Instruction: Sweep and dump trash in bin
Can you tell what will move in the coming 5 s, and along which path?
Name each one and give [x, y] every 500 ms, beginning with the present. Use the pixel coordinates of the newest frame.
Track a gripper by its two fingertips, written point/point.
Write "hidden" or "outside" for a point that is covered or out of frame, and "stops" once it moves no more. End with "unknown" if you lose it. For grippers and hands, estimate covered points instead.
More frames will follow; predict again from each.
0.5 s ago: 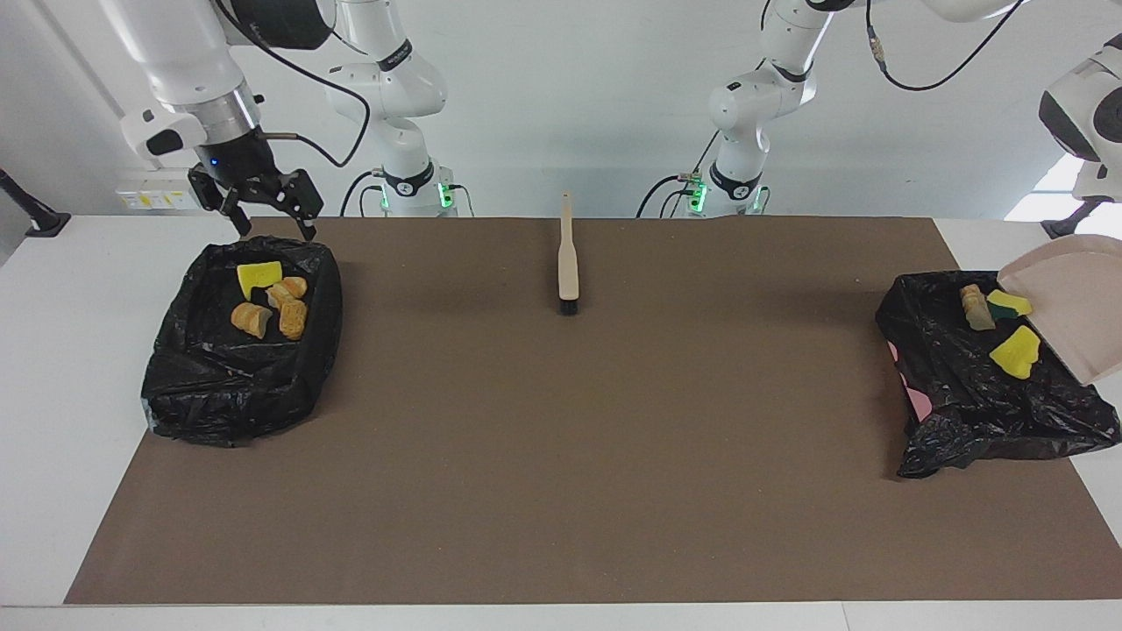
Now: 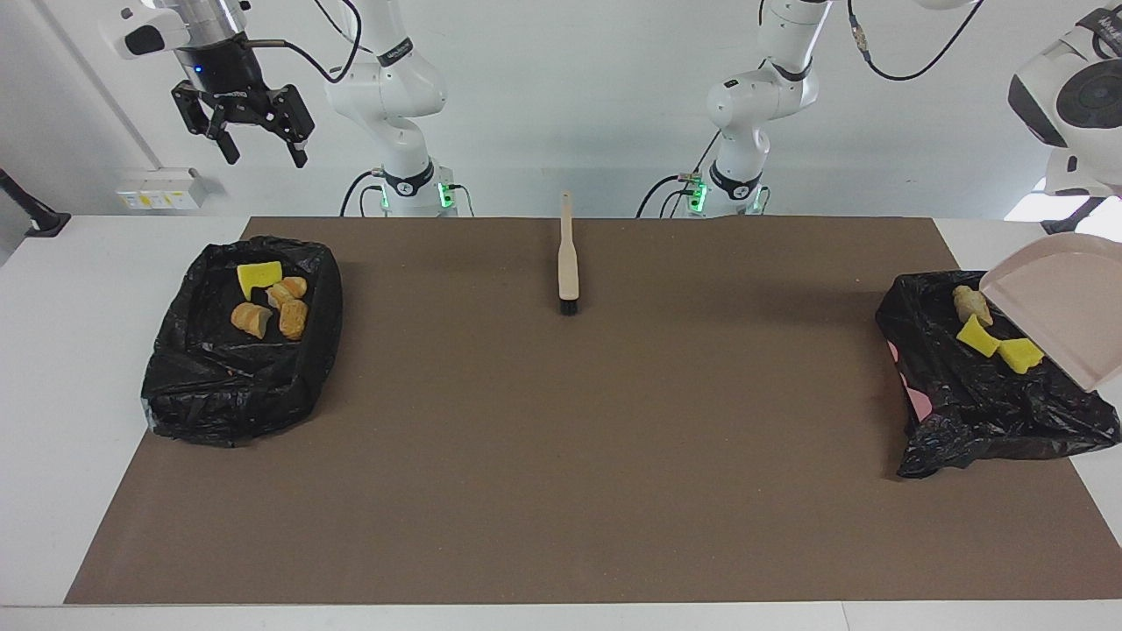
beige dustpan: [1068, 305] [994, 335] [921, 364] [855, 375] [745, 392] [665, 406] [611, 417] [586, 422] stops
robot's left gripper: outside [1043, 247]/[1065, 256] [942, 273]/[964, 278] [839, 287]/[859, 289] [734, 299]/[753, 299] [633, 339]/[650, 340] [578, 355]/[595, 355] [604, 366]/[654, 363] [684, 387]/[735, 381] [771, 370]/[826, 369] [832, 337]/[890, 338]

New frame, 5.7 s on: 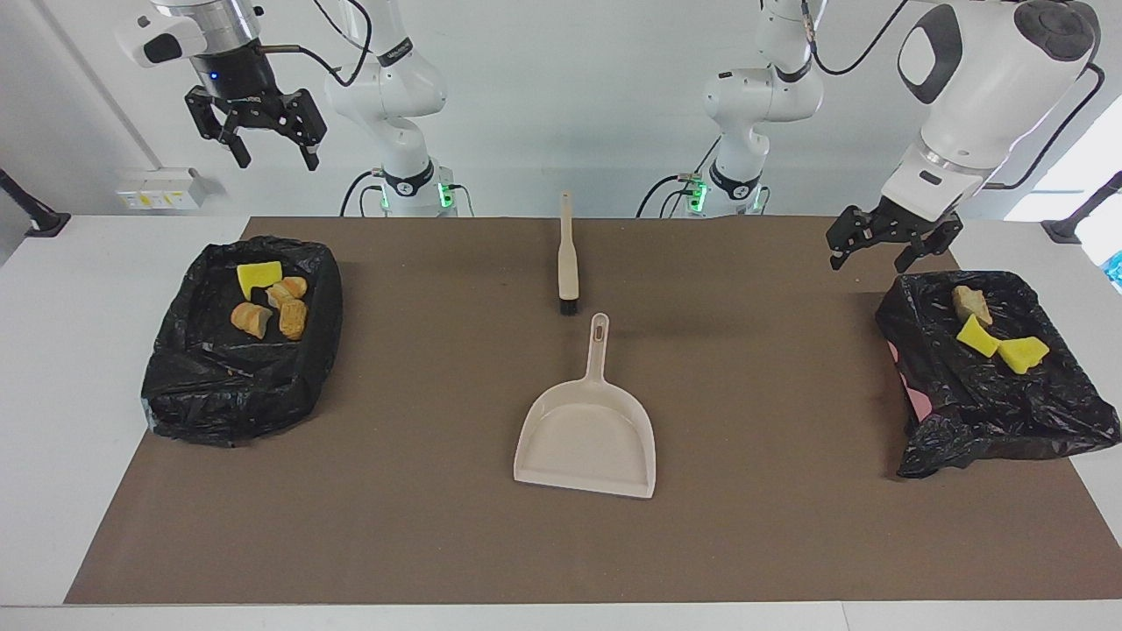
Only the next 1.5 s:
robot's left gripper: [838, 265]/[898, 267] [839, 251]/[899, 253] [843, 246]/[904, 248] [845, 239]/[906, 241]

